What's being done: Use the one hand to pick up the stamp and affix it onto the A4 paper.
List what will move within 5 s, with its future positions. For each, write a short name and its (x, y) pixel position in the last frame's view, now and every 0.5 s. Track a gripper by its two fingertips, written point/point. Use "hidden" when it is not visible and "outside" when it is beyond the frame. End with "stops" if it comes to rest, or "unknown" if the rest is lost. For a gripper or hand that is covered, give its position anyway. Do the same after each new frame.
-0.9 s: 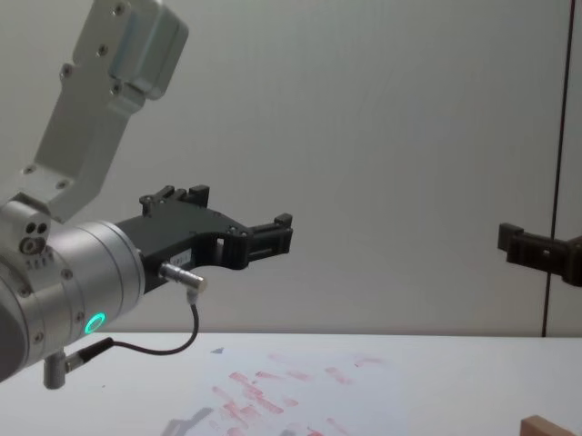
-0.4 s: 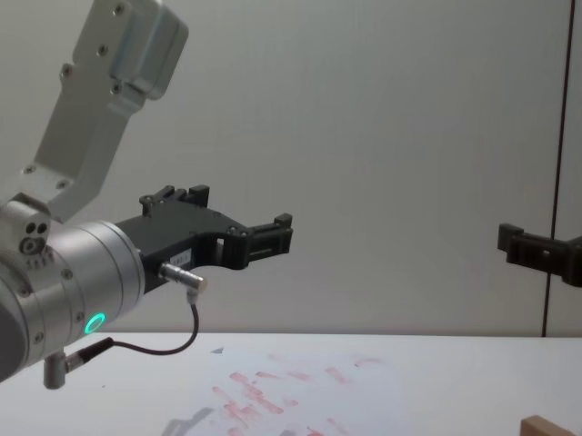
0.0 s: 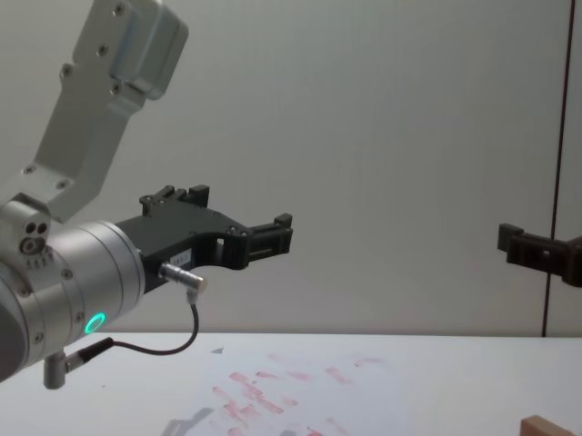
right gripper: (505, 236)/(580, 216) (505, 236)/(580, 216) (536, 251)/(580, 230) (533, 367)/(580, 312) (519, 434)/(567, 378) (503, 434)/(551, 405) (509, 434)/(559, 414) (515, 434)/(568, 423) (526, 434)/(565, 431) (531, 434)/(558, 434) (527, 434)/(554, 423)

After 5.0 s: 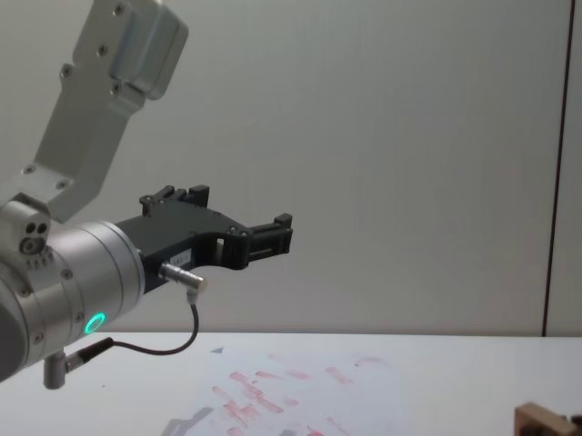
wooden block stamp: (545, 428) (470, 355) (425, 311) hidden hidden hidden hidden hidden (477, 338) (547, 375) (562, 398)
right gripper: (527, 434)/(554, 423) (453, 356)/(482, 348) (409, 310)/(438, 302) outside outside outside outside outside (461, 338)/(489, 329) (530, 376)/(557, 366) (545, 403)/(572, 393)

